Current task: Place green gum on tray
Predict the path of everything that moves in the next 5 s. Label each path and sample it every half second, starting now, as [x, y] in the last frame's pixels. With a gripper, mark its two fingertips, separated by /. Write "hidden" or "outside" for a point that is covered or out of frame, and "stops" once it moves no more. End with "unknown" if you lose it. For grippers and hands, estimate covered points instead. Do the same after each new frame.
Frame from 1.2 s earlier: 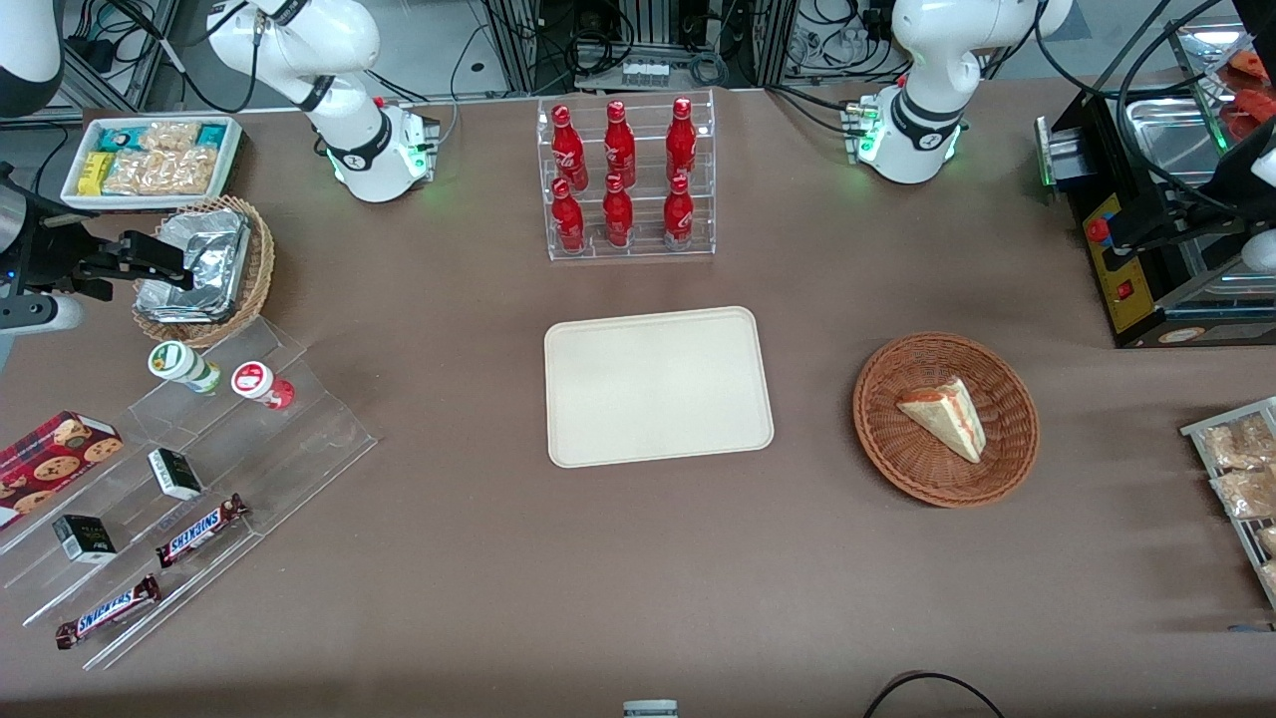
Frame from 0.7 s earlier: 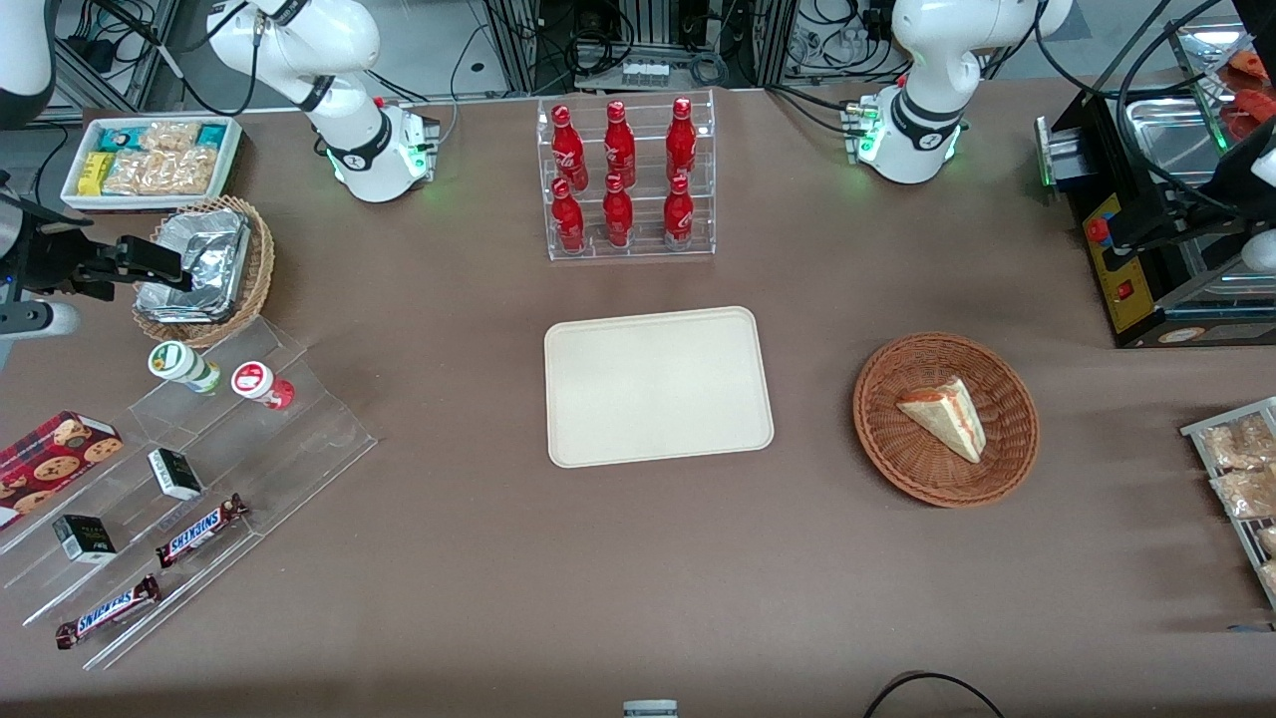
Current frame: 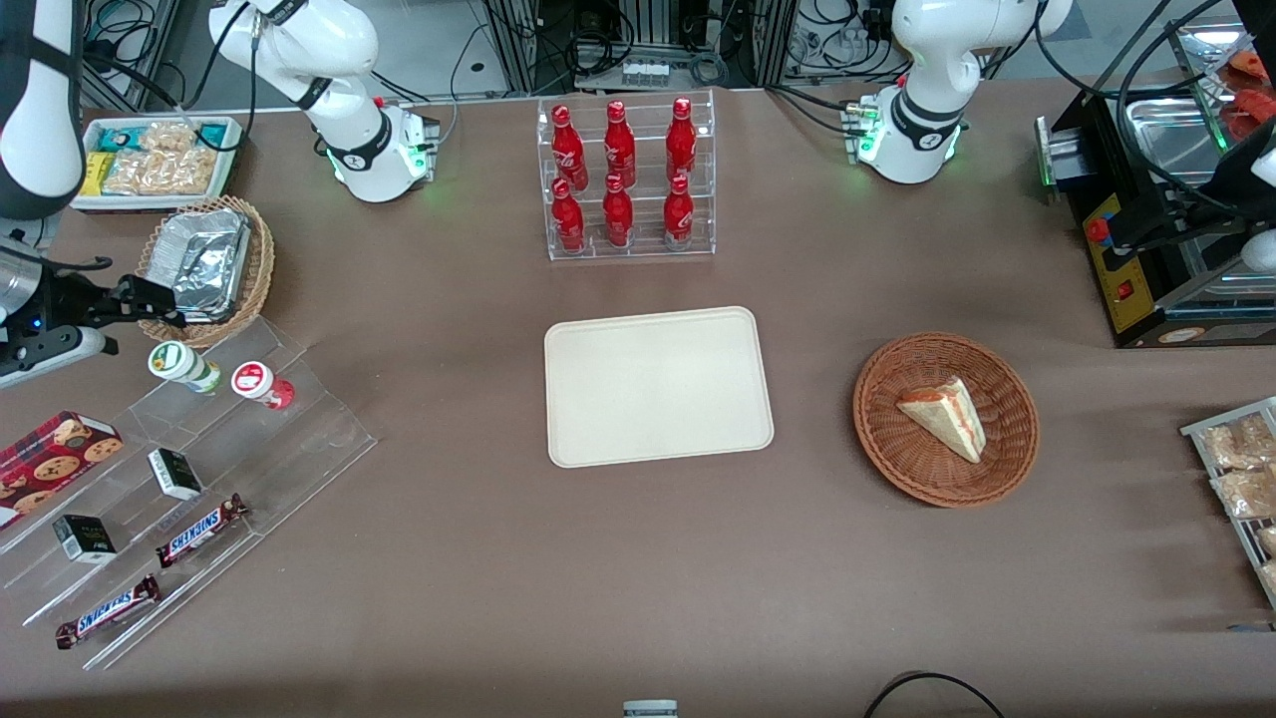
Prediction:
green and white gum bottle: [183, 365] [183, 365] [183, 365] [183, 365] [183, 365] [183, 365] [183, 365] [170, 359] [201, 346] [327, 332] [427, 325]
gripper: [119, 347]/[181, 323] [112, 374]/[172, 341] [124, 376]/[182, 343] [133, 379]/[191, 348] [139, 383]/[196, 353] [143, 380]/[198, 351] [161, 375]/[195, 357] [151, 373]/[185, 353] [158, 352]/[196, 329] [306, 331]/[345, 314] [466, 331]/[505, 324]

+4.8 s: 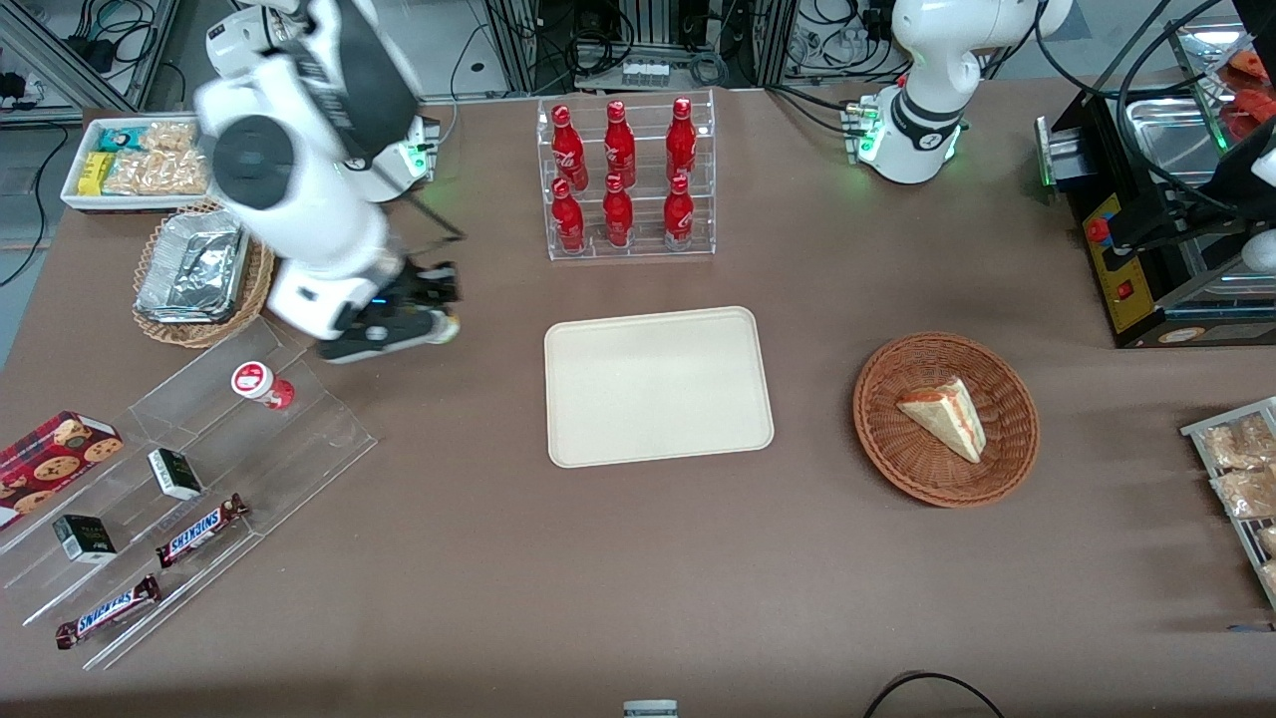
green and white gum bottle: [427, 325] hidden hidden hidden hidden hidden [652, 361] stops
gripper: [407, 321]/[447, 311] [543, 346]/[580, 342] [615, 356]/[649, 355] [632, 357]/[664, 357] [637, 360]/[668, 361] [625, 364]/[673, 365] [609, 350]/[663, 352] [499, 315]/[562, 310] [297, 291]/[367, 281] [189, 304]/[260, 296] [136, 317]/[208, 314]

